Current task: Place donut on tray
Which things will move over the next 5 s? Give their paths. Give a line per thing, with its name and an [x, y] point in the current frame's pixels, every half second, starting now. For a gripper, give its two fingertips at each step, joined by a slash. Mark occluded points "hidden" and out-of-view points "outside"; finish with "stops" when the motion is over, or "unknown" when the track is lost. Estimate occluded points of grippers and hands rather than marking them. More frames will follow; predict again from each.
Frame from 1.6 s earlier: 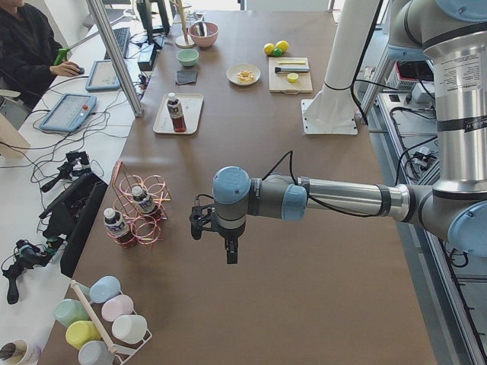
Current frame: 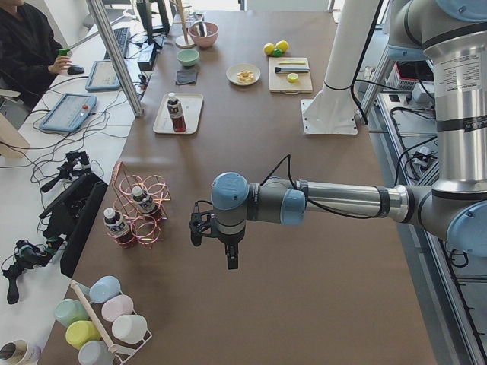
left gripper: outside outside outside outside outside outside outside [238, 32]/[238, 30] [241, 48]/[241, 46] [244, 63]/[244, 61] [245, 66]/[245, 64]
right gripper: [233, 268]/[233, 265] [234, 270]/[234, 266] [235, 271]/[235, 268] [238, 274]/[238, 270] [241, 277]/[241, 273] [244, 279]/[244, 275] [245, 280]/[245, 276] stops

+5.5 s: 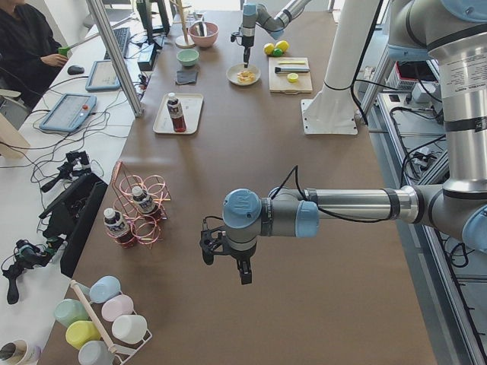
cream round plate: [243, 74] [237, 65] [231, 56] [209, 64] [193, 76] [182, 90] [177, 100] [178, 105] stops
golden glazed donut: [245, 75] [239, 66] [233, 57] [211, 66] [195, 79] [185, 93] [180, 103] [180, 108] stops
left gripper: [246, 68]/[246, 66] [241, 58]/[241, 57] [236, 49]/[237, 47] [216, 56]/[217, 55] [202, 68]/[204, 67] [193, 82]/[195, 80] [187, 89]/[192, 87] [184, 90]/[192, 88] [191, 74]/[199, 72] [199, 58]/[205, 55] [206, 41]/[212, 39]

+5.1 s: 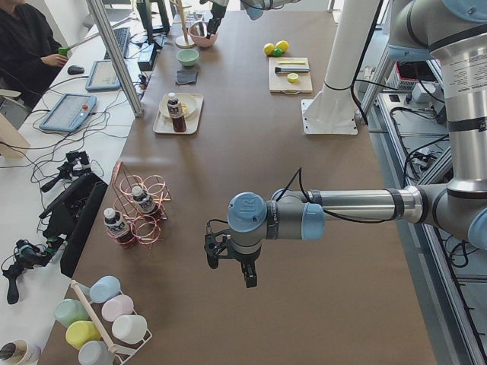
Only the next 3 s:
left gripper: [208, 38]/[213, 36] [218, 30]/[222, 28] [228, 23]/[231, 21] [237, 16]/[238, 14] [236, 14]/[237, 12] stops

